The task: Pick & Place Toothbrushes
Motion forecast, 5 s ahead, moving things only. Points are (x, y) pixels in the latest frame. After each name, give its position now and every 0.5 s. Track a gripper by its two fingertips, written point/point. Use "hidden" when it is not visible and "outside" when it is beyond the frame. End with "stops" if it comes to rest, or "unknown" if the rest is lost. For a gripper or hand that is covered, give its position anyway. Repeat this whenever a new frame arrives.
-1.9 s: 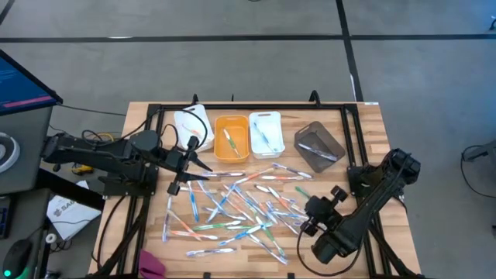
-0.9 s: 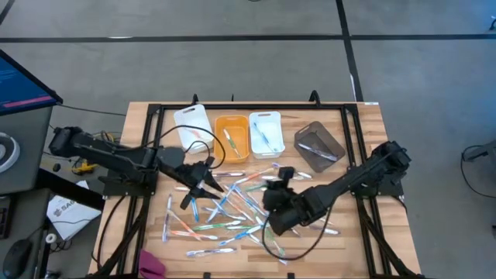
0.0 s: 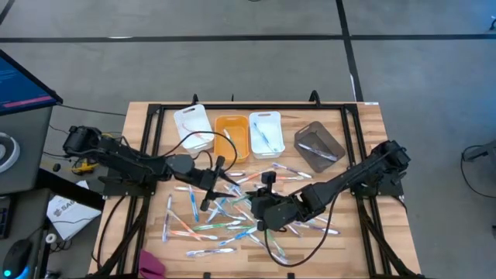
green toothbrush: (245, 197) (240, 191) (239, 189) (237, 186) (236, 184) (236, 183) (236, 179) (229, 137) (233, 129) (233, 134) (233, 139)
robot's left gripper: (240, 187)/(237, 197) (241, 186)/(235, 202) (241, 182)/(237, 199) (241, 182)/(238, 193) (240, 186)/(240, 187) (240, 187)/(240, 188) (238, 175)/(238, 176) (235, 137)/(235, 138) (239, 128)/(239, 129) (236, 132)/(236, 133) (234, 137)/(234, 139)
robot's right gripper: (246, 194)/(246, 193) (244, 189)/(245, 188) (242, 184)/(242, 183) (241, 187)/(241, 186) (240, 188)/(241, 184) (254, 186)/(254, 182) (279, 170)/(281, 167) (281, 177)/(284, 174) (281, 184)/(283, 181) stops

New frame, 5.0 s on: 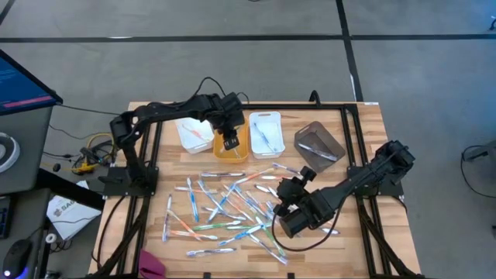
robot's left gripper: (234, 137)/(234, 139) (231, 135)/(232, 137) (230, 132)/(232, 138) (231, 130)/(233, 137) (228, 152)/(228, 160) (226, 157)/(226, 165) stops
robot's right gripper: (280, 181)/(282, 178) (279, 180)/(281, 176) (279, 179)/(281, 176) (293, 182)/(295, 179) (310, 176)/(312, 173) (309, 171)/(311, 170) (300, 172)/(301, 170) (290, 171)/(292, 169) (284, 173)/(286, 170) stops

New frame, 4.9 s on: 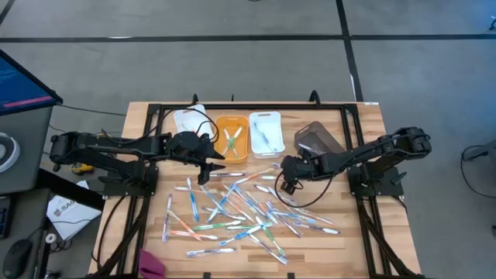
orange toothbrush: (282, 177) (282, 177) (282, 177) (282, 177) (282, 177) (282, 177) (282, 178) (282, 180) (281, 185) stops
robot's right gripper: (282, 173)/(286, 167) (279, 173)/(283, 166) (279, 172)/(283, 165) (279, 174)/(282, 166) (279, 174)/(282, 166) (280, 173)/(284, 166) (276, 174)/(279, 167) (279, 176)/(280, 173) (278, 178)/(278, 178) (278, 177)/(278, 177) (290, 166)/(290, 166)

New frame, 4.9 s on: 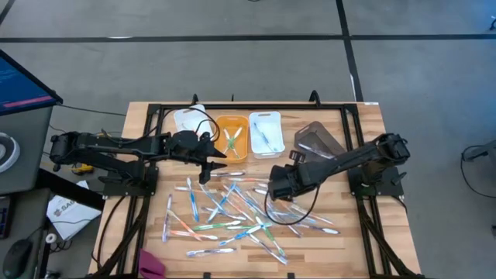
purple toothbrush: (291, 175) (308, 156) (315, 145) (317, 145) (317, 147) stops
robot's right gripper: (285, 170)/(285, 170) (309, 148)/(309, 148) (306, 136)/(306, 136) (308, 137)/(308, 137) (309, 141)/(309, 141) (308, 144)/(309, 143) (306, 147)/(312, 139) (298, 167)/(305, 159) (284, 191)/(286, 180) (271, 178)/(274, 167) (271, 170)/(276, 160)

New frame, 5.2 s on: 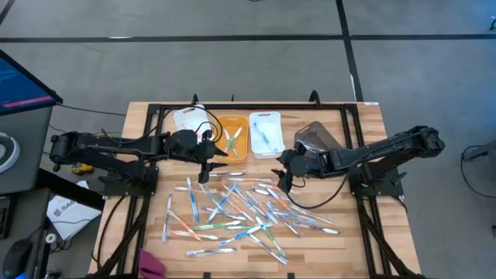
robot's left gripper: (228, 156)/(228, 164) (227, 157)/(227, 165) (225, 164)/(224, 172) (225, 174)/(224, 182) stops
robot's right gripper: (272, 170)/(276, 160) (273, 169)/(278, 159) (272, 170)/(277, 160) (282, 183)/(284, 171) (297, 188)/(300, 177) (295, 191)/(299, 180) (292, 193)/(294, 183) (287, 194)/(290, 183) stops

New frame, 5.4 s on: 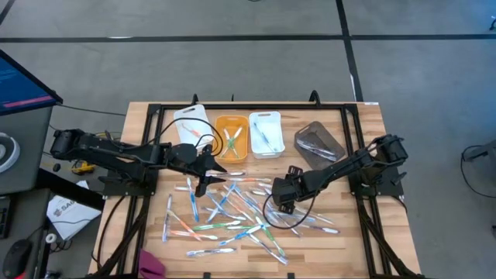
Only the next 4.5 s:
orange toothbrush: (280, 188) (280, 188) (280, 188) (282, 185) (286, 178) (290, 173) (297, 180) (265, 180) (257, 179) (257, 178)
robot's left gripper: (226, 172)/(226, 180) (226, 172)/(226, 180) (226, 172)/(226, 180) (226, 172)/(225, 180) (226, 172)/(225, 180) (226, 173)/(225, 181) (230, 166)/(229, 175) (239, 171)/(237, 180) (239, 170)/(237, 179) (248, 170)/(246, 183)
robot's right gripper: (284, 195)/(287, 185) (287, 192)/(287, 190) (287, 190)/(287, 190) (289, 187)/(289, 187) (295, 178)/(295, 178) (299, 174)/(299, 174) (285, 179)/(285, 179) (253, 184)/(253, 184) (249, 178)/(249, 178) (249, 178)/(249, 178)

